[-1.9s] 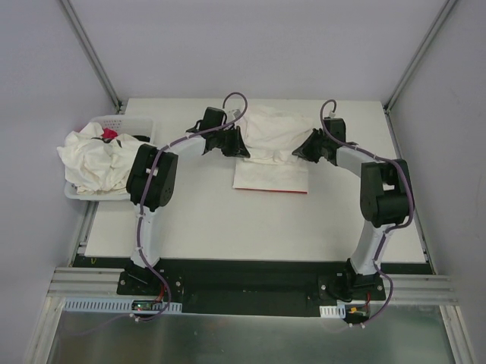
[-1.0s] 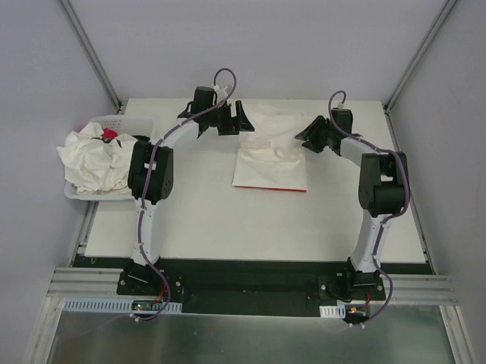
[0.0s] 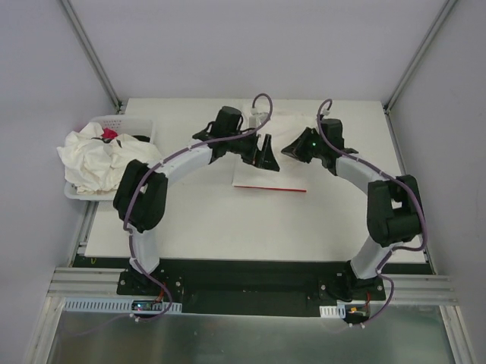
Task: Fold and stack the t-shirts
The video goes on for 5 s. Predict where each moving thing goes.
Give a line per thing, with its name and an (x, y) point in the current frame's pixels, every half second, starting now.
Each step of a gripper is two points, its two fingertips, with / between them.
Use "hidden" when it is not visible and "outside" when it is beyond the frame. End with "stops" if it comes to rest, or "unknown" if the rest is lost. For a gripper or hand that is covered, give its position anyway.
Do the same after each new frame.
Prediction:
robot's left gripper: (268, 163)/(279, 167) (269, 182)/(281, 185) (270, 182)/(281, 185) (270, 183)/(281, 185) (270, 183)/(280, 185) (269, 184)/(279, 187) (268, 185)/(279, 187) (268, 184)/(279, 187) (259, 176)/(271, 178) (233, 172)/(249, 174) (230, 185)/(247, 185)
robot's right gripper: (283, 151)/(283, 151) (274, 160)/(274, 160) (272, 165)/(272, 165) (269, 162)/(269, 162) (285, 129)/(285, 129) (304, 136)/(304, 136) (280, 146)/(280, 146) (300, 148)/(300, 148) (311, 143)/(314, 148) (306, 174)/(312, 180) (305, 185)/(311, 191)

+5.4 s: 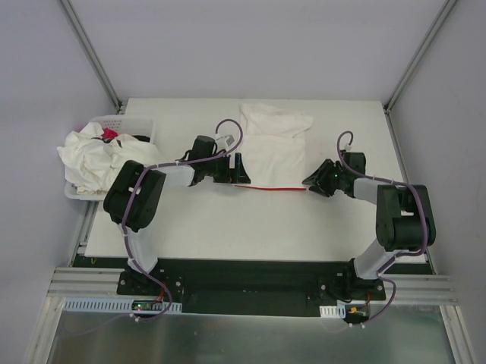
white t-shirt with red Coca-Cola print: (273, 147) (273, 147) (272, 148) (271, 149) (271, 157) (272, 176) (273, 174) (273, 168) stops
robot's left gripper: (235, 180)/(251, 181) (238, 180)/(253, 180) (241, 181)/(252, 181) (245, 185)/(247, 185) (244, 194)/(245, 194) (239, 216)/(240, 216) (238, 202)/(239, 202) (241, 185)/(243, 185) (237, 160)/(240, 160) (228, 193)/(235, 194) (237, 190)/(248, 188)
robot's right gripper: (303, 182)/(309, 188) (298, 179)/(304, 184) (298, 179)/(302, 183) (298, 181)/(298, 181) (298, 188)/(298, 188) (303, 214)/(303, 214) (307, 203)/(307, 203) (308, 181)/(308, 181) (307, 166)/(307, 166) (310, 173)/(310, 173) (310, 179)/(310, 179)

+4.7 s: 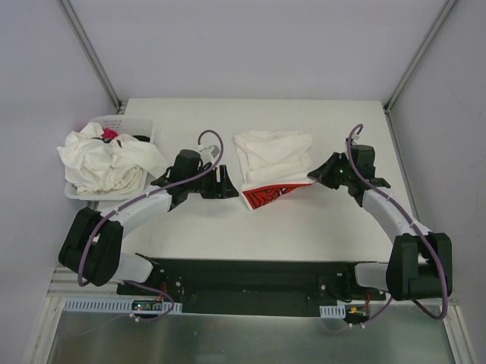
robot's left gripper: (226, 193)/(238, 194) (242, 194)/(251, 191) (246, 191)/(254, 187) (251, 189)/(252, 188) (251, 190)/(253, 189) (251, 179)/(252, 179) (246, 165)/(248, 165) (243, 188)/(249, 184) (253, 188)/(259, 183) (260, 182)/(261, 182) (258, 181)/(259, 180)
robot's right gripper: (310, 175)/(310, 175) (311, 179)/(311, 179) (312, 179)/(312, 179) (313, 180)/(313, 180) (313, 179)/(313, 179) (313, 178)/(313, 178) (312, 164)/(312, 164) stops

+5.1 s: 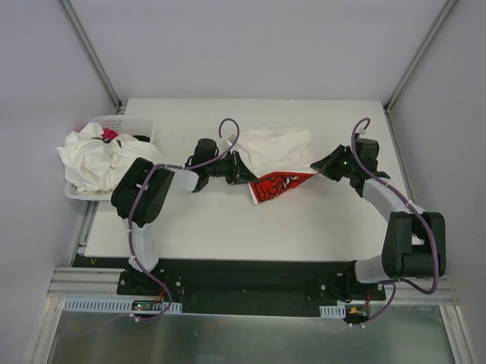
white t-shirt with red Coca-Cola print: (275, 162) (275, 155) (276, 152) (277, 149) (276, 144) (274, 138) (273, 132) (271, 131) (270, 134) (271, 136) (274, 139)
robot's left gripper: (257, 179)/(258, 178) (252, 164)/(252, 164) (252, 152)/(252, 151) (253, 140)/(254, 140) (249, 125)/(249, 124) (249, 121)/(249, 120) (245, 112)/(245, 112) (242, 114)/(242, 113) (237, 121)/(237, 120) (232, 122)/(236, 111) (230, 128)/(235, 116)
robot's right gripper: (313, 166)/(313, 166) (312, 157)/(312, 157) (311, 150)/(311, 150) (310, 138)/(310, 138) (307, 124)/(307, 124) (304, 116)/(304, 116) (301, 108)/(301, 108) (296, 108)/(296, 108) (289, 114)/(289, 114) (293, 112)/(293, 112) (297, 130)/(297, 130)

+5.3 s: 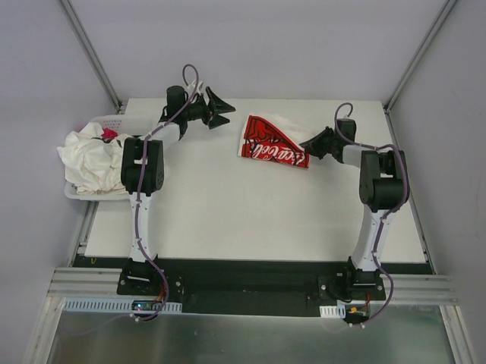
white t-shirt with red Coca-Cola print: (276, 141) (281, 149) (293, 149) (300, 149) stops
robot's left gripper: (230, 119)/(234, 108) (230, 120)/(234, 109) (237, 122)/(241, 111) (238, 123)/(242, 112) (244, 128)/(250, 118) stops
robot's right gripper: (300, 146)/(300, 146) (307, 153)/(307, 153) (326, 146)/(328, 149) (338, 132)/(342, 138) (307, 130)/(307, 131) (291, 148)/(292, 148) (320, 137)/(320, 137) (333, 132)/(336, 136) (335, 143)/(339, 148) (332, 149)/(335, 154) (332, 142)/(335, 146)

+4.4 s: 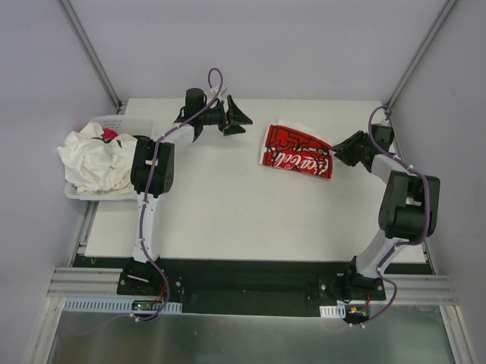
white t-shirt with red Coca-Cola print: (300, 149) (300, 149) (300, 149) (301, 149) (304, 151) (311, 153) (317, 155) (320, 156) (320, 156) (320, 156) (300, 161)
robot's left gripper: (246, 130)/(252, 121) (247, 128)/(252, 120) (248, 123)/(253, 115) (248, 128)/(253, 120) (248, 129)/(253, 121) (248, 131)/(253, 122) (248, 131)/(253, 122) (254, 134)/(260, 125) (253, 140)/(259, 131) (253, 130)/(258, 121) (244, 124)/(249, 115)
robot's right gripper: (332, 149)/(335, 154) (332, 142)/(335, 147) (330, 140)/(332, 145) (327, 140)/(327, 140) (345, 135)/(345, 135) (352, 142)/(352, 142) (354, 157)/(354, 157) (357, 154)/(359, 159) (364, 139)/(364, 139) (350, 149)/(350, 149) (323, 159)/(323, 160)

